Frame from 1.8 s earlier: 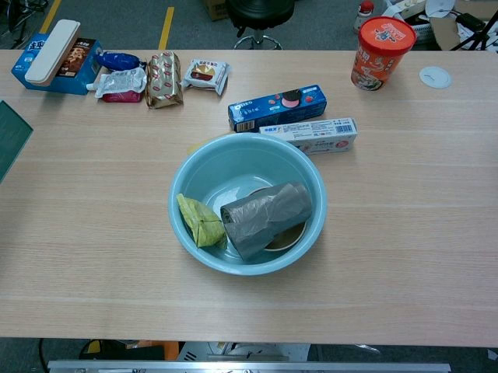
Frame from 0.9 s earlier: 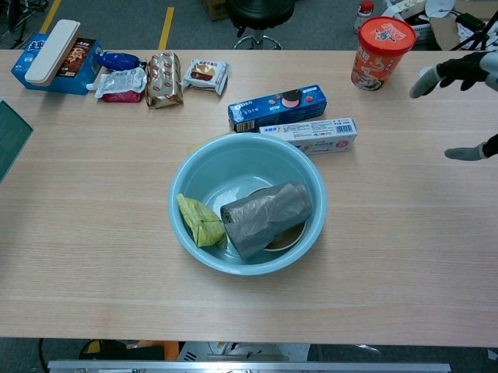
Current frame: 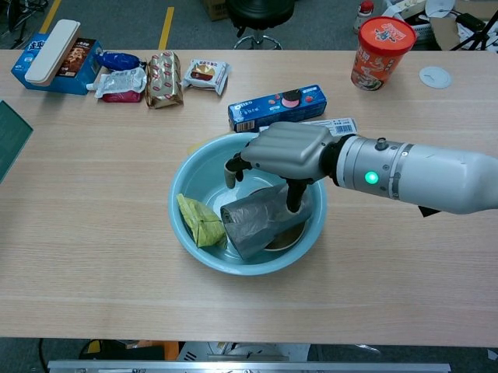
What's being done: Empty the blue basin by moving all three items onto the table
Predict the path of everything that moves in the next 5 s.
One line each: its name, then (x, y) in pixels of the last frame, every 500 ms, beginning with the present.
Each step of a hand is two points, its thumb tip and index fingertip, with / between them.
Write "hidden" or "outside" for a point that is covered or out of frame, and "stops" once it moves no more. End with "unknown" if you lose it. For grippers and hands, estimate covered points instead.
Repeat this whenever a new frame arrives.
gray trash bag roll: (265, 217) (261, 217) (256, 203) (284, 128) (306, 72) (317, 101) (340, 114) (353, 118) (355, 122) stops
white toothpaste box: (309, 138) (309, 138) (309, 138) (309, 138) (309, 138) (310, 141) (313, 147) (314, 152) stops
five-fingered robot hand: (286, 215)/(231, 186) (274, 232)/(229, 200) (264, 218)/(226, 180) (286, 146)/(258, 102) (304, 91)/(284, 44) (316, 118)/(294, 81) (345, 118)/(309, 75) (325, 115)/(294, 86) (279, 158)/(261, 142) (257, 196)/(238, 181) (251, 205)/(230, 191)

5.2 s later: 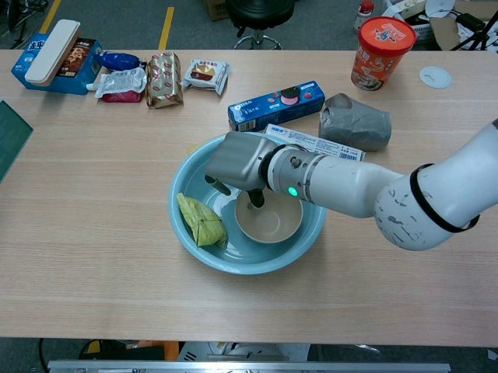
small beige bowl: (268, 211) (268, 211) (268, 211) (271, 214) (274, 215) (262, 203) (267, 155) (310, 102) (310, 108) (300, 115) (297, 124)
white toothpaste box: (314, 153) (314, 153) (314, 153) (314, 153) (314, 153) (314, 153) (314, 153) (314, 153) (317, 156) (320, 163) (319, 173)
five-fingered robot hand: (249, 207)/(229, 194) (245, 203)/(231, 195) (243, 204)/(233, 199) (243, 207)/(235, 202) (244, 205)/(237, 200) (245, 185)/(239, 179) (260, 131)/(255, 124) (305, 78)/(301, 69) (303, 85)/(301, 77) (304, 84)/(275, 42) (270, 108)/(220, 60)

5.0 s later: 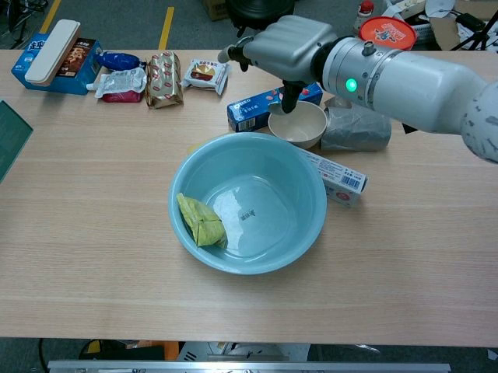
green snack packet: (202, 221) (202, 221) (202, 221) (205, 221) (221, 226) (222, 227) (216, 216) (232, 135) (274, 102) (308, 91) (342, 131)
five-fingered robot hand: (270, 108)/(220, 60) (251, 193)/(181, 152) (231, 218)/(161, 190) (239, 226)/(177, 204) (255, 222)/(205, 206) (238, 217)/(205, 205) (235, 212)/(201, 199) (254, 139)/(222, 112) (293, 109)/(267, 80) (326, 96)/(306, 70) (359, 86)/(319, 33)

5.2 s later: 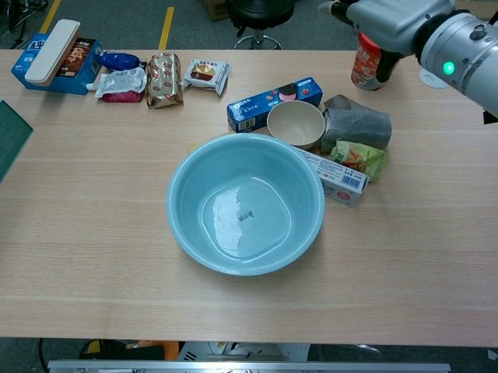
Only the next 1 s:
green snack packet: (358, 160) (356, 173) (358, 176)
robot's right hand: (356, 51) outside outside

